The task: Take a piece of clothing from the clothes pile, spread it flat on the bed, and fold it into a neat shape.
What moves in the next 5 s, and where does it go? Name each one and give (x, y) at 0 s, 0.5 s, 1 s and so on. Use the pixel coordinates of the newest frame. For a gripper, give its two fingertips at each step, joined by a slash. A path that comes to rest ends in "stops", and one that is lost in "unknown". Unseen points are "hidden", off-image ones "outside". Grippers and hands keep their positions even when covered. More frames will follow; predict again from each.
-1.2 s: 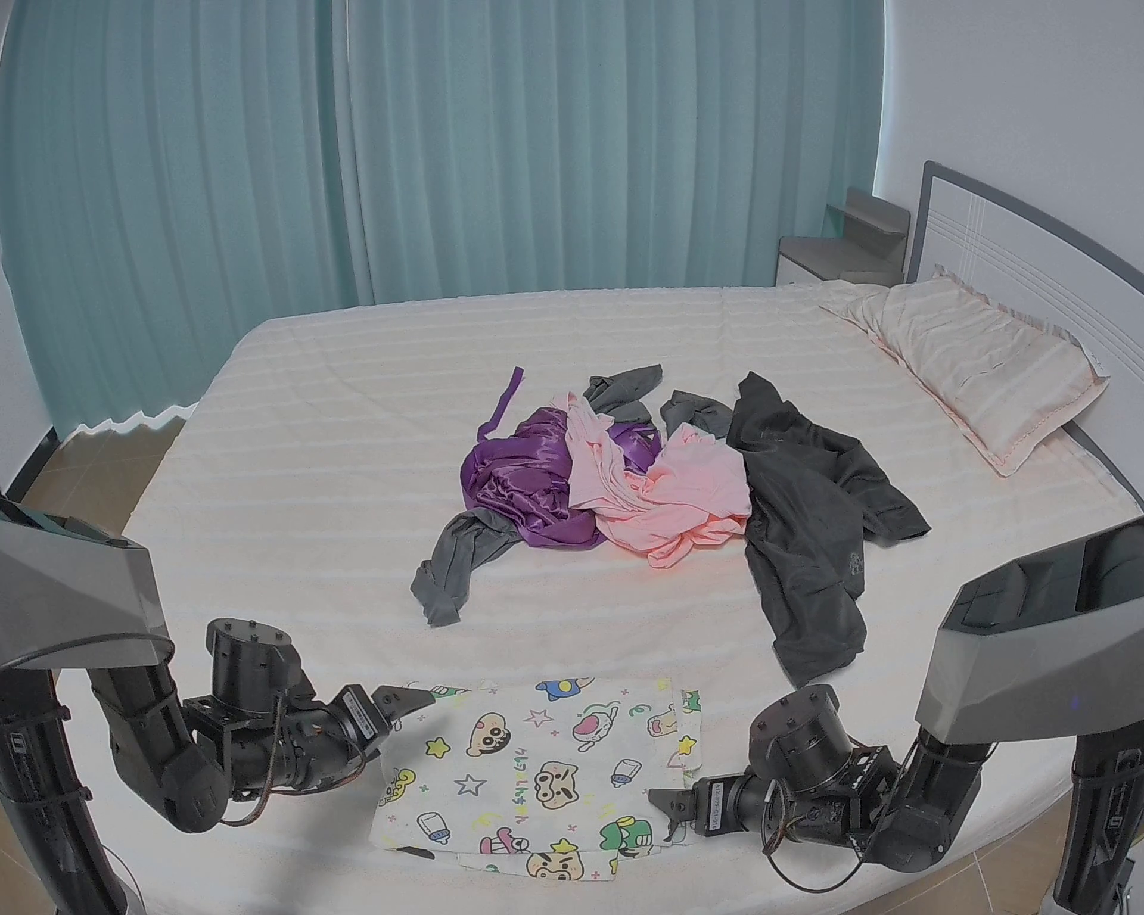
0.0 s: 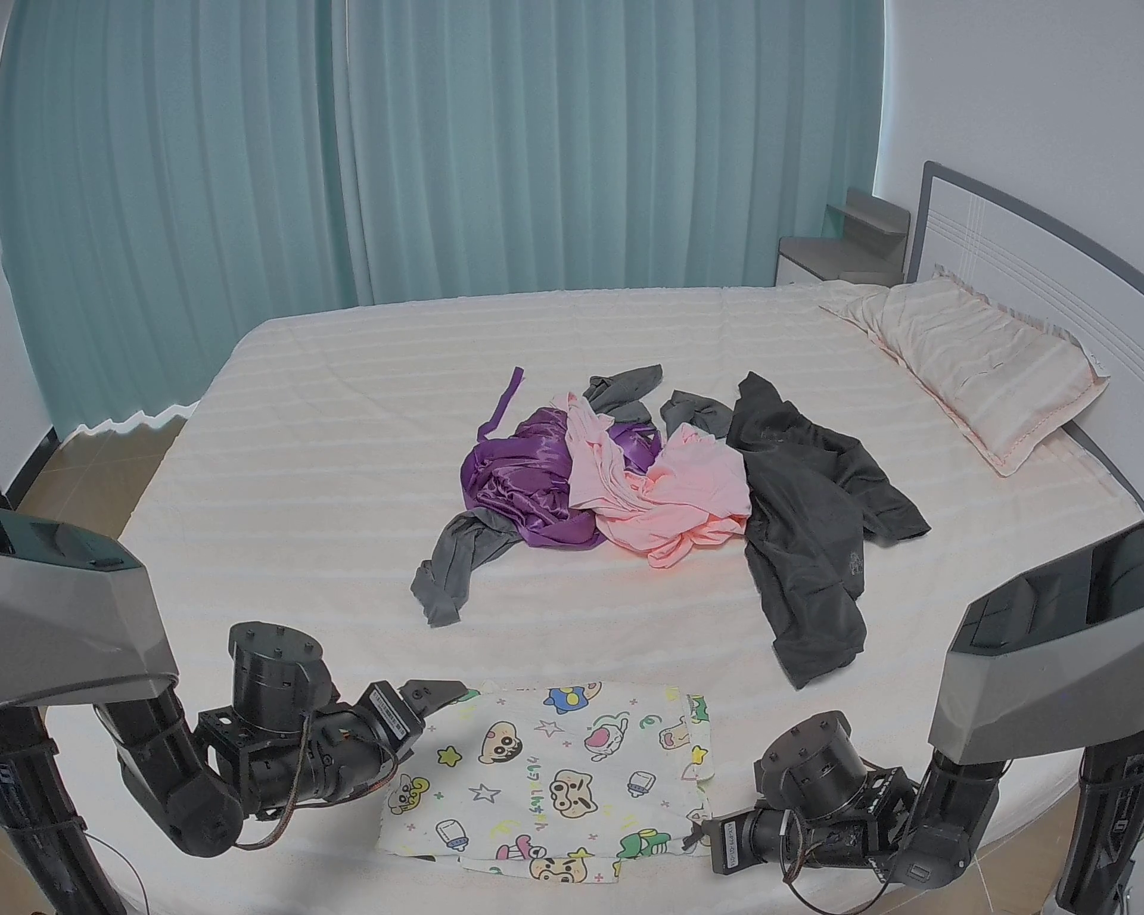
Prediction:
robot's left gripper: (410, 747)/(461, 689) (414, 773)/(475, 723) (421, 765)/(476, 711) (404, 759)/(458, 704) (405, 763)/(459, 708) (400, 745)/(450, 687) (330, 666)/(377, 607) (187, 576)/(239, 521) (71, 632)/(127, 597) outside/(35, 685) outside/(48, 743)
robot's right gripper: (707, 823)/(713, 821) (664, 741)/(744, 733) (643, 696)/(720, 697) (683, 701)/(686, 701) (702, 687)/(705, 688) (723, 662)/(727, 663) (829, 600)/(833, 601) (1008, 602)/(1010, 602) (1102, 696)/(1104, 695) (1124, 736)/(1127, 735) (1108, 749)/(1111, 747)

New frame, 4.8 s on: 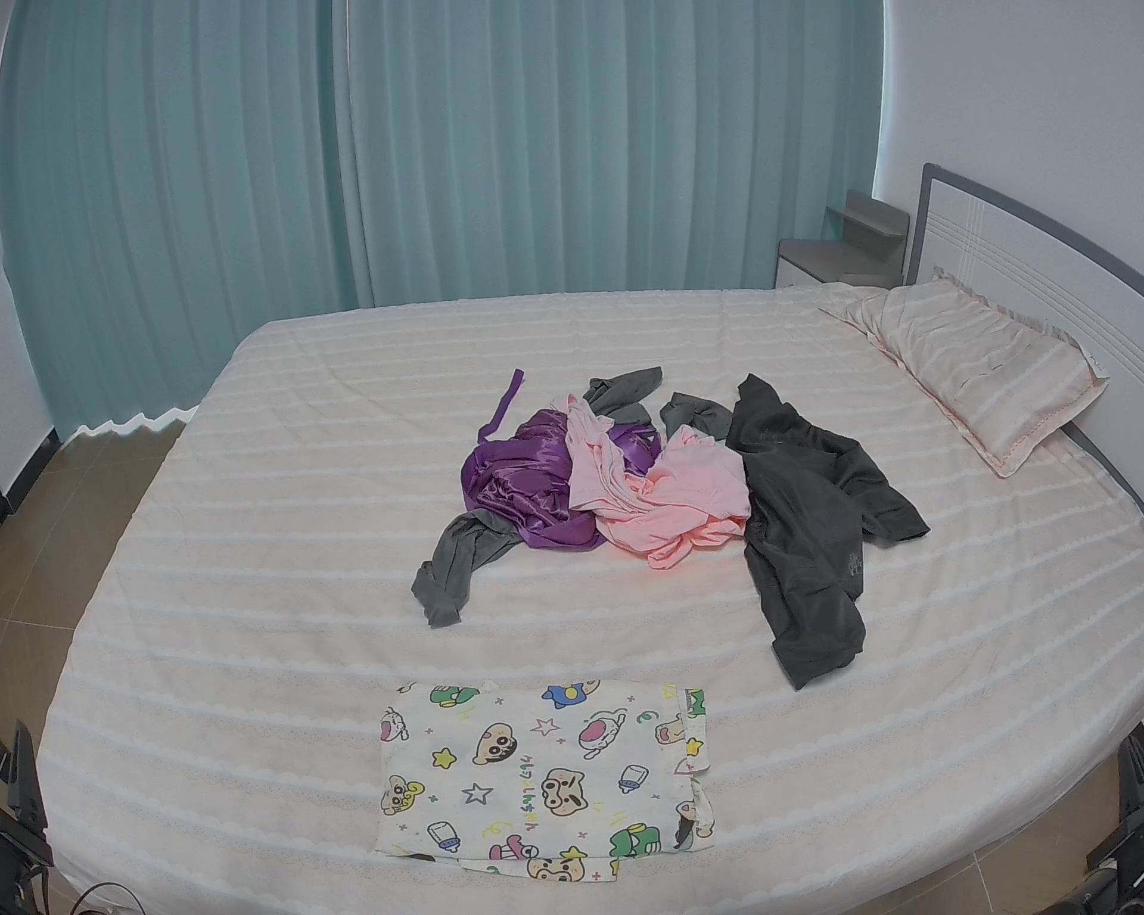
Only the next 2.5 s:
robot's left gripper: outside/(22, 724) (22, 749)/(87, 767) (55, 764)/(133, 804) (50, 762)/(127, 799) (52, 762)/(132, 804) (54, 762)/(136, 806)
robot's right gripper: (1125, 739)/(1128, 738) (1106, 750)/(1109, 748) (1109, 748)/(1111, 747) (1111, 745)/(1114, 743) (1121, 741)/(1124, 739) (1102, 751)/(1105, 748)

